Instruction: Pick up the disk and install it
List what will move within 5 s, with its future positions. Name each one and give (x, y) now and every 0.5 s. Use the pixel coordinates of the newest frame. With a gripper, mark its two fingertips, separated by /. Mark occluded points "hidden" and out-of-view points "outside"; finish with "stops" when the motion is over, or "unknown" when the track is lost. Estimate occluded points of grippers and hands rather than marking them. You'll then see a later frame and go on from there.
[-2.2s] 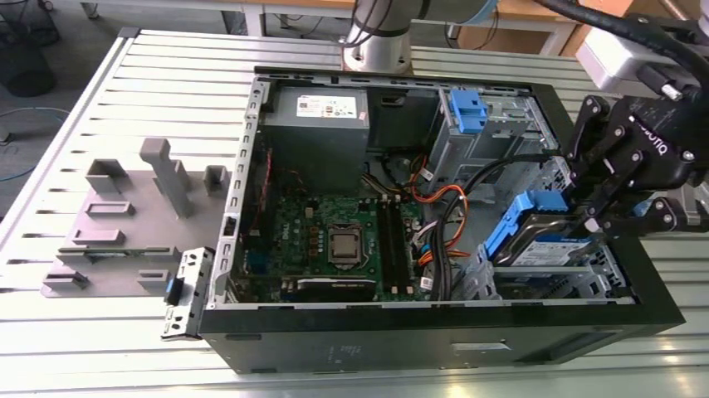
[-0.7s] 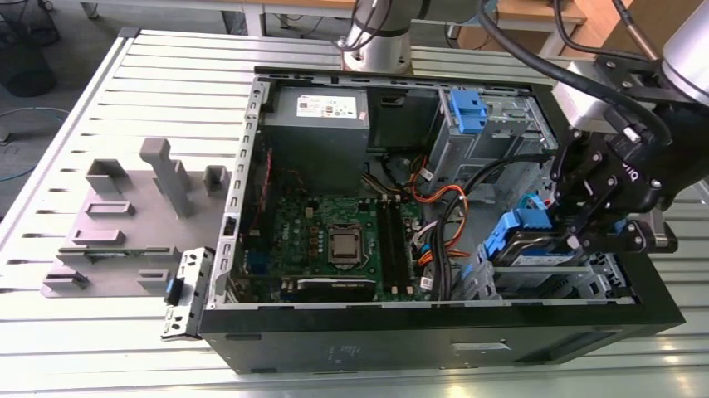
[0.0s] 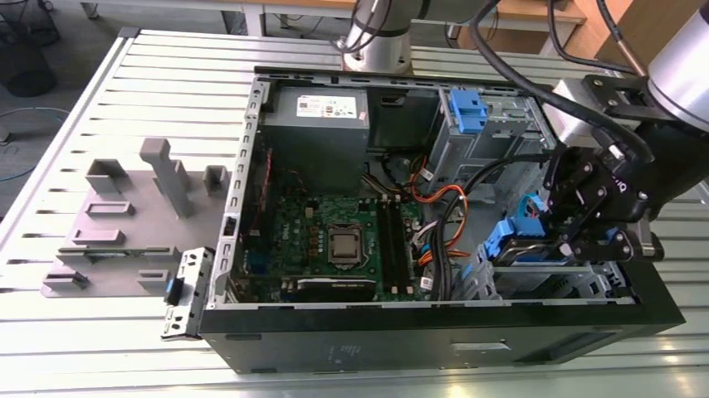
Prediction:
hard disk in blue caddy: (530, 255) (526, 259) (523, 262) (522, 263) (518, 267) stops

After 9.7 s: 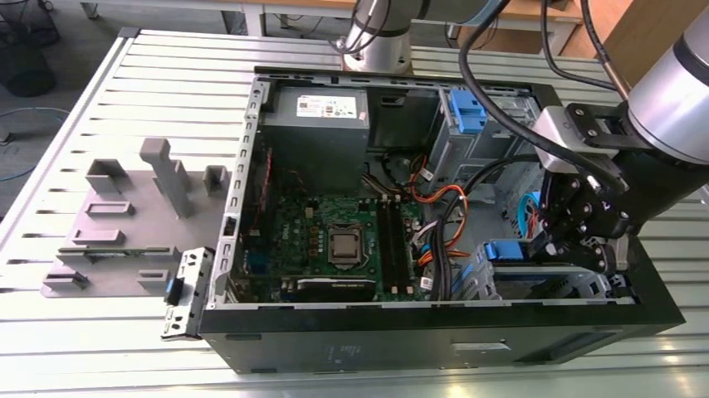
gripper: (540, 250)/(540, 251) (540, 250)/(540, 251) (544, 246)/(545, 246) (550, 240)/(550, 241) (551, 239)/(551, 240) (552, 238)/(552, 238) (552, 237)/(552, 237) (552, 235)/(552, 236) (556, 231)/(556, 231) (557, 229)/(558, 229) (555, 224)/(556, 225)

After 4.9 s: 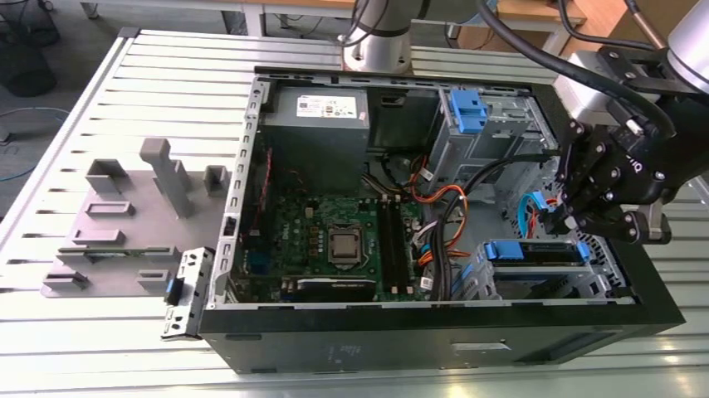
gripper: (556, 226)/(556, 226) (555, 222)/(555, 222) (555, 220)/(556, 221) (554, 217)/(554, 218) (554, 217)/(554, 218) (551, 210)/(557, 224) stops

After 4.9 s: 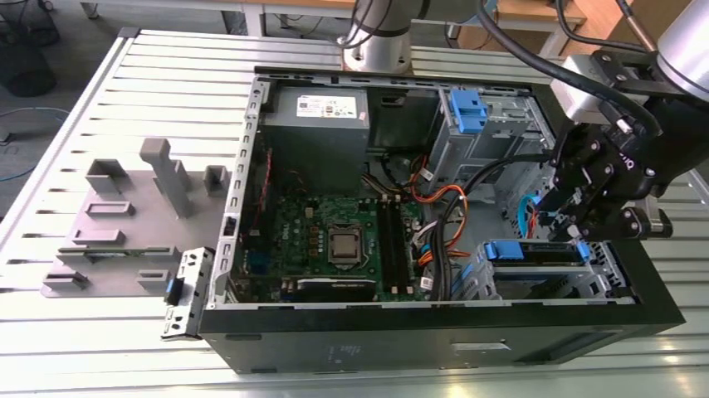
gripper: (549, 208)/(560, 235) (548, 209)/(559, 237) (549, 213)/(557, 234) (552, 220)/(554, 226) (552, 221)/(554, 226) (553, 223)/(555, 228) (552, 226)/(554, 231) stops

